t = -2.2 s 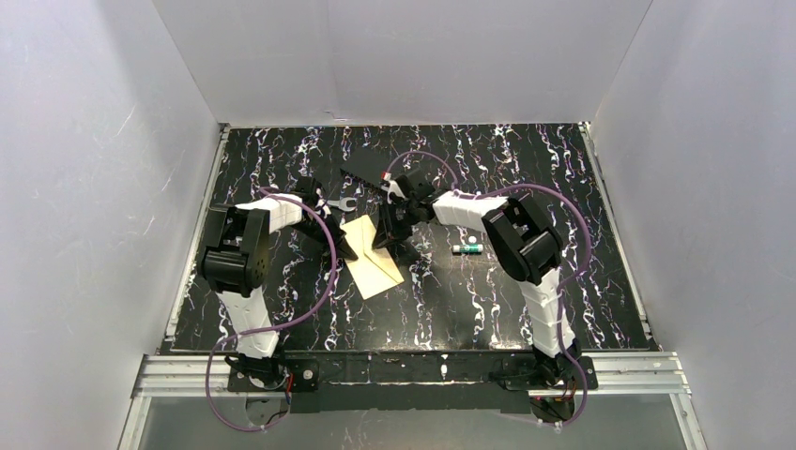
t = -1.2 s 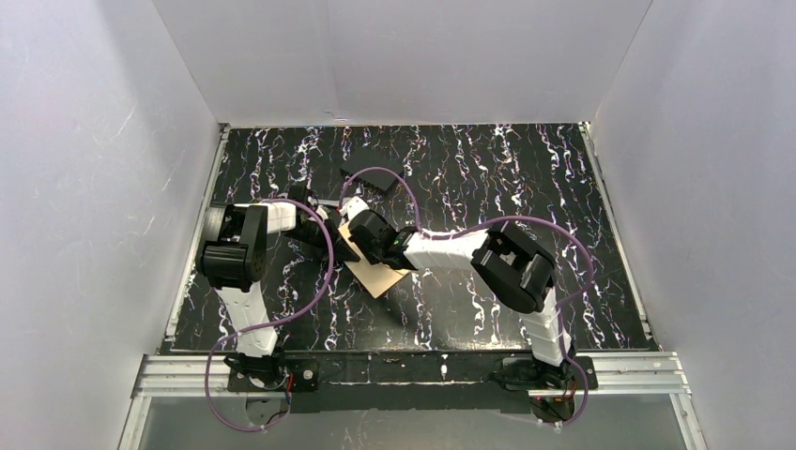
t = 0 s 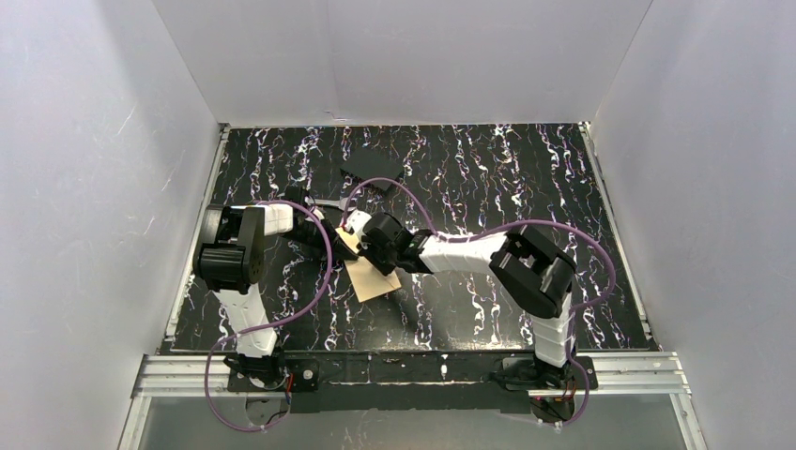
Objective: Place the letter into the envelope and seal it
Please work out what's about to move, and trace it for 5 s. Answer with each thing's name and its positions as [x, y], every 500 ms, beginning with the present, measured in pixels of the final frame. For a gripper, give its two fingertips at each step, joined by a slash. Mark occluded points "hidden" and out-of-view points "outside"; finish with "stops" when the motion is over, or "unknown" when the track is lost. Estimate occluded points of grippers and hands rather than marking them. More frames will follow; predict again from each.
cream envelope: [367, 260] [367, 260] [363, 257] [357, 251] stops
robot's left gripper: [356, 257]/[356, 257] [355, 257]/[355, 257] [354, 256]/[354, 256] [354, 257]/[354, 257] [345, 235]/[345, 235] [350, 240]/[350, 240] [348, 242]/[348, 242] [345, 242]/[345, 242] [333, 243]/[333, 243] [324, 217]/[325, 216] [259, 187]/[293, 171]
robot's right gripper: [376, 266]/[377, 265] [376, 269]/[378, 267] [364, 253]/[364, 252] [355, 244]/[356, 243] [355, 244]/[356, 243] [355, 243]/[356, 242] [362, 242]/[363, 242] [373, 238]/[375, 238] [375, 238]/[376, 237] [377, 221]/[385, 216] [461, 200]/[482, 203]

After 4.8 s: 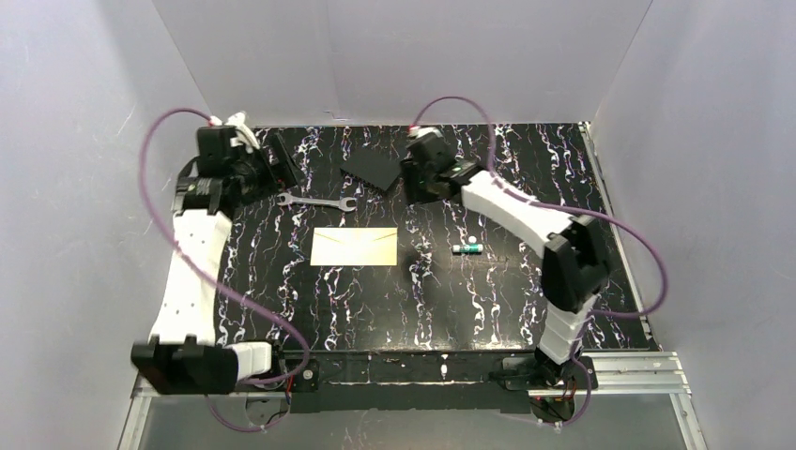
green and white glue stick: [468, 249] [468, 249] [467, 249] [461, 253] [452, 259] [448, 265] [425, 242] [399, 214] [379, 191] [373, 180] [375, 165]
robot's left gripper: [276, 189]/[305, 174] [275, 200]/[307, 184] [295, 199]/[323, 183] [299, 200]/[326, 183] [301, 200]/[327, 183] [303, 200]/[329, 183] [313, 198]/[337, 181] [364, 202]/[375, 193] [374, 193]/[377, 190] [377, 191]/[378, 190] [380, 160]/[381, 158]
robot's right gripper: [408, 198]/[431, 194] [491, 226]/[504, 229] [485, 240]/[489, 241] [474, 251]/[480, 251] [457, 249]/[477, 249] [441, 272]/[457, 267] [439, 273]/[445, 271] [382, 211]/[387, 211] [366, 203]/[369, 202] [367, 203]/[369, 203] [370, 191]/[376, 192]

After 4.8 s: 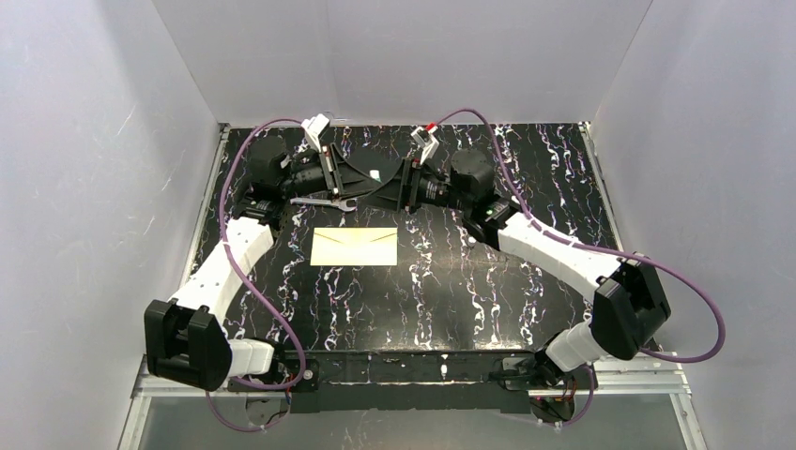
green and white glue stick: [376, 179] [373, 143] [370, 142] [366, 141] [368, 158] [363, 154] [362, 144] [363, 139] [364, 137] [360, 148] [356, 163]
robot's left gripper: [380, 187]/[381, 185] [377, 138]/[378, 137] [376, 133]/[377, 131] [370, 138]/[372, 136] [370, 163]/[372, 159] [375, 164]/[377, 161] [375, 154]/[376, 151] [376, 141]/[377, 138] [377, 142]/[378, 139] [369, 143]/[371, 140] [362, 175]/[365, 172]
robot's right gripper: [362, 199]/[371, 198] [380, 165]/[380, 168] [374, 148]/[372, 151] [368, 155]/[370, 154] [370, 176]/[374, 174] [365, 171]/[369, 171] [369, 161]/[374, 167] [372, 152]/[371, 157] [370, 151]/[370, 155] [361, 155]/[364, 155] [357, 185]/[365, 180]

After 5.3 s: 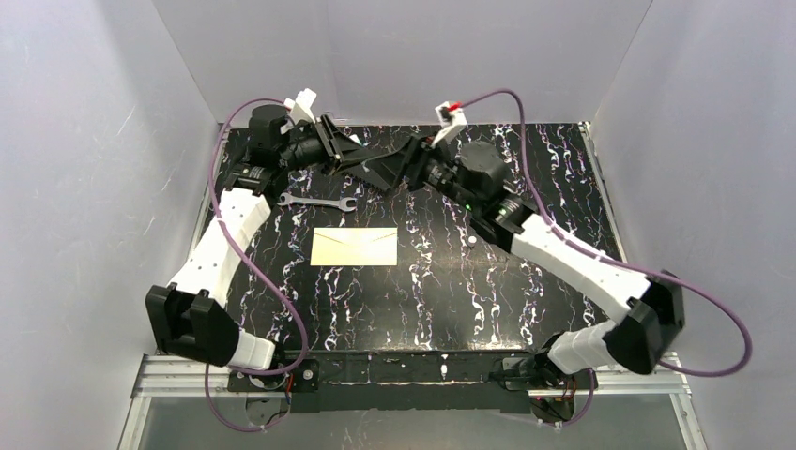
green and white glue stick: [359, 149] [363, 137] [360, 133] hidden [353, 154] [358, 172] [357, 182] hidden [367, 172] [369, 160] [366, 163]
robot's left gripper: [371, 156]/[373, 153] [375, 144]/[376, 142] [373, 140]/[374, 138] [361, 163]/[364, 160] [364, 166]/[367, 164] [367, 182]/[369, 185] [367, 189]/[369, 193] [369, 191]/[370, 194] [371, 178]/[375, 186] [370, 173]/[375, 180] [372, 171]/[375, 174]
robot's right gripper: [367, 161]/[385, 159] [368, 155]/[373, 160] [363, 154]/[364, 154] [359, 173]/[363, 171] [352, 187]/[375, 174] [374, 166]/[392, 159] [352, 168]/[369, 163] [351, 174]/[365, 169] [368, 161]/[370, 161] [378, 142]/[380, 143] [376, 143]/[377, 143]

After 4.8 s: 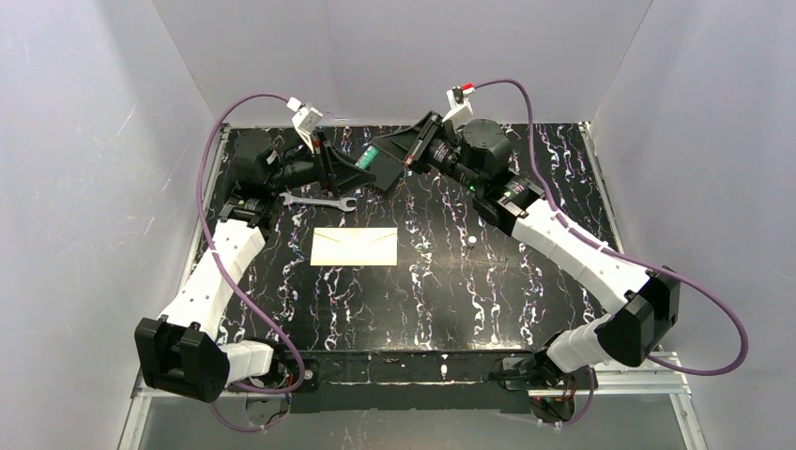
green and white glue stick: [367, 158] [364, 173] [361, 189] [359, 199] [359, 202] [360, 203] [365, 209] [377, 216] [378, 209] [378, 206] [377, 213]
small white glue cap: [471, 240] [471, 240] [471, 240] [471, 240] [471, 240] [468, 239] [442, 221] [406, 198] [396, 198] [394, 200] [391, 208]
robot's left gripper: [370, 169]/[375, 175] [373, 172]/[374, 174] [367, 191]/[369, 193] [361, 215]/[363, 216] [361, 215]/[363, 216] [361, 216]/[363, 217] [365, 220]/[367, 222] [377, 231]/[378, 233] [380, 220]/[381, 222] [380, 217]/[381, 219] [377, 225]/[378, 228]
robot's right gripper: [376, 142]/[377, 143] [376, 148]/[377, 149] [410, 151]/[436, 163] [465, 237]/[489, 242] [467, 244]/[484, 246] [470, 240]/[476, 240] [437, 221]/[441, 222] [404, 188]/[405, 191] [395, 195]/[397, 198] [391, 192]/[392, 195] [386, 209]/[388, 211]

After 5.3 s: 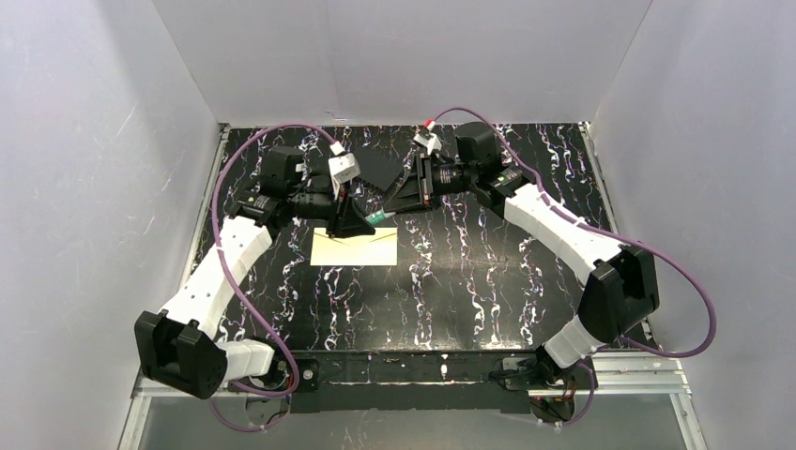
green and white glue stick: [376, 218] [379, 208] [383, 195] [382, 189] [375, 181] [375, 176] [378, 180] [416, 230] [428, 247] [433, 257] [439, 267]
small white glue cap: [388, 214] hidden hidden hidden [376, 168] [375, 167] [373, 165] hidden hidden hidden [439, 255]
robot's left gripper: [377, 226]/[378, 230] [379, 208]/[381, 211] [383, 206]/[386, 207] [386, 202]/[388, 203] [379, 190]/[380, 192] [380, 190]/[382, 192] [379, 190]/[381, 192] [352, 205]/[375, 212] [314, 240]/[346, 238] [286, 236]/[323, 227] [237, 224]/[279, 215]
robot's right gripper: [384, 211]/[386, 213] [379, 190]/[382, 191] [380, 190]/[384, 190] [378, 184]/[383, 185] [363, 178]/[383, 180] [369, 173]/[383, 174] [369, 175]/[373, 175] [410, 212]/[414, 213] [436, 263]/[446, 264] [436, 235]/[464, 236] [530, 166]/[572, 178]

